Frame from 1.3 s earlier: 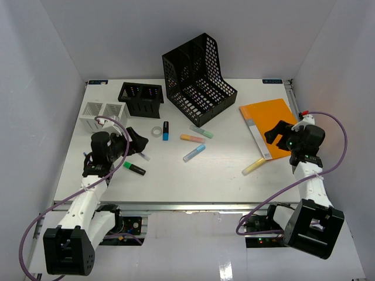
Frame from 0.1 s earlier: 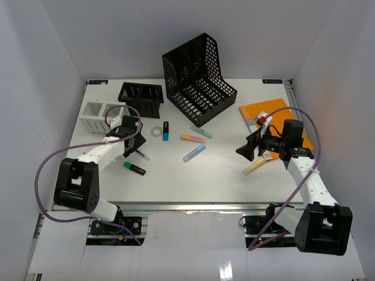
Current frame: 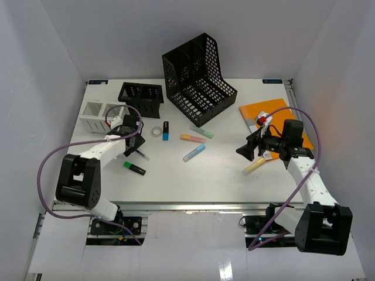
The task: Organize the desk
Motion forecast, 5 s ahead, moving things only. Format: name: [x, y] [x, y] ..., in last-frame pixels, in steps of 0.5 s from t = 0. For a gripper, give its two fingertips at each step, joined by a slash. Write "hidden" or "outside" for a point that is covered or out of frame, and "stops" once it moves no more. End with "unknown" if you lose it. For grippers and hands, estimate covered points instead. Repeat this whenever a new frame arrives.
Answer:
dark purple pen: [140, 153] [141, 152] [143, 151] [144, 150] hidden hidden hidden hidden hidden [93, 110] [93, 110]
robot's left gripper: [130, 151]/[139, 143] [132, 152]/[137, 147] [133, 150]/[135, 149] [142, 135]/[144, 135] [104, 105]/[105, 104] [83, 96]/[84, 95] [81, 97]/[82, 96] [81, 108]/[96, 100] [90, 107]/[108, 98] [109, 142]/[123, 132] [110, 152]/[124, 141]
robot's right gripper: [236, 150]/[246, 138] [236, 150]/[246, 138] [237, 150]/[247, 138] [237, 150]/[247, 138] [237, 150]/[247, 138] [237, 150]/[247, 138] [237, 150]/[247, 139] [237, 150]/[247, 139] [235, 157]/[242, 144] [207, 159]/[210, 143] [188, 156]/[190, 140]

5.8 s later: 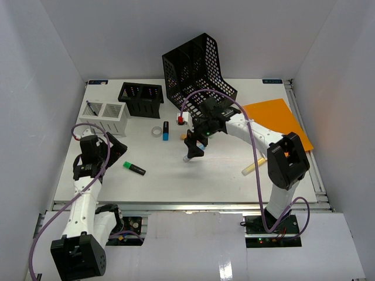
blue pen with clear cap: hidden hidden hidden hidden hidden hidden hidden [91, 164] [91, 164] [93, 164] [101, 153]
robot's left gripper: [112, 159]/[125, 146] [110, 162]/[123, 149] [108, 164]/[121, 150] [106, 168]/[119, 154] [105, 169]/[117, 156] [101, 174]/[111, 161] [92, 169]/[102, 156] [88, 170]/[95, 159] [88, 166]/[93, 160] [92, 162]/[92, 161] [100, 150]/[100, 150]
robot's right gripper: [188, 157]/[189, 142] [189, 160]/[190, 145] [189, 161]/[190, 146] [190, 162]/[190, 147] [190, 163]/[190, 148] [192, 164]/[192, 149] stops

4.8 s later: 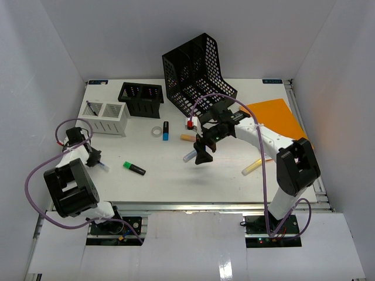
blue pen with clear cap: [98, 163] [104, 142] [136, 130] [144, 132] [151, 133] [145, 123] [134, 112] [119, 112] [139, 110] [150, 122] [149, 131]
robot's left gripper: [97, 161]/[97, 160] [107, 138]/[107, 138] [141, 131]/[141, 131] [151, 131]/[151, 131] [151, 131]/[152, 131] [144, 131]/[155, 131] [104, 119]/[123, 117] [89, 119]/[109, 112] [125, 119]/[143, 124] [143, 119]/[154, 128] [149, 124]/[154, 128]
robot's right gripper: [195, 163]/[196, 148] [188, 153]/[189, 139] [160, 129]/[166, 122] [147, 122]/[153, 119] [144, 121]/[145, 120] [144, 122]/[145, 121] [129, 103]/[129, 102] [105, 115]/[106, 113] [141, 92]/[142, 91] [147, 118]/[147, 117] [141, 123]/[141, 122]

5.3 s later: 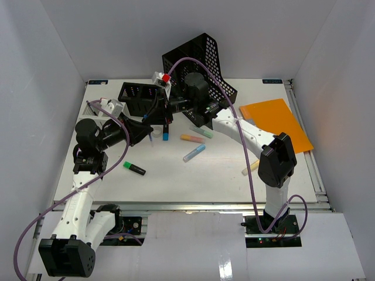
blue pen with clear cap: [149, 131] [149, 131] [127, 119] [105, 107] [89, 101] [86, 102] hidden [94, 108] stops
robot's left gripper: [151, 126]/[153, 128] [152, 126]/[153, 127] [147, 124]/[148, 125] [105, 106]/[107, 105] [85, 95]/[86, 94] [83, 96]/[84, 95] [80, 107]/[94, 99] [89, 110]/[103, 102] [126, 149]/[136, 138] [131, 167]/[140, 155] [128, 171]/[136, 161]
robot's right gripper: [141, 123]/[141, 122] [141, 123]/[141, 119] [152, 110]/[152, 97] [193, 109]/[193, 98] [200, 130]/[201, 118] [202, 135]/[203, 122] [201, 138]/[206, 125] [203, 144]/[206, 129] [210, 151]/[213, 138] [214, 149]/[217, 136] [214, 149]/[217, 136]

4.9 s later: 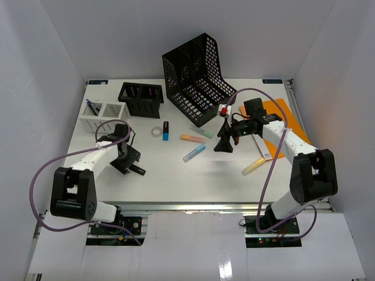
black highlighter with green cap: [135, 169] [135, 167] hidden hidden hidden hidden [114, 111] hidden [115, 112] stops
robot's left gripper: [129, 171]/[137, 161] [129, 167]/[133, 162] [122, 145]/[126, 141] [94, 95]/[99, 92] [95, 95]/[100, 92] [97, 103]/[109, 97] [110, 98]/[127, 93] [163, 122]/[173, 120] [168, 124]/[179, 123] [162, 125]/[173, 124] [160, 127]/[171, 126]

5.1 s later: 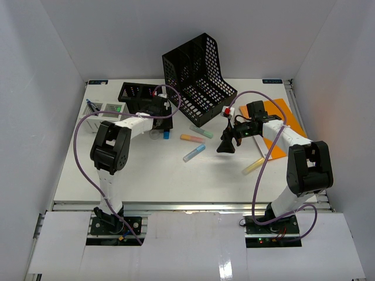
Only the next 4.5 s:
black highlighter with blue cap: [166, 129] [167, 136] [169, 143] [171, 148] [171, 148] [169, 141] [146, 115] [119, 104] [115, 111] [114, 114]
robot's left gripper: [160, 127]/[170, 126] [164, 133]/[169, 133] [169, 143]/[173, 144] [171, 143]/[174, 143] [171, 142]/[175, 143] [166, 141]/[177, 144] [137, 128]/[153, 132] [112, 122]/[132, 122] [112, 128]/[132, 128] [117, 134]/[136, 135]
robot's right gripper: [217, 150]/[220, 139] [216, 150]/[219, 139] [195, 134]/[201, 127] [171, 136]/[180, 135] [167, 139]/[170, 139] [165, 138]/[166, 138] [142, 103]/[143, 101] [112, 97]/[113, 95] [115, 108]/[116, 106] [114, 127]/[121, 112]

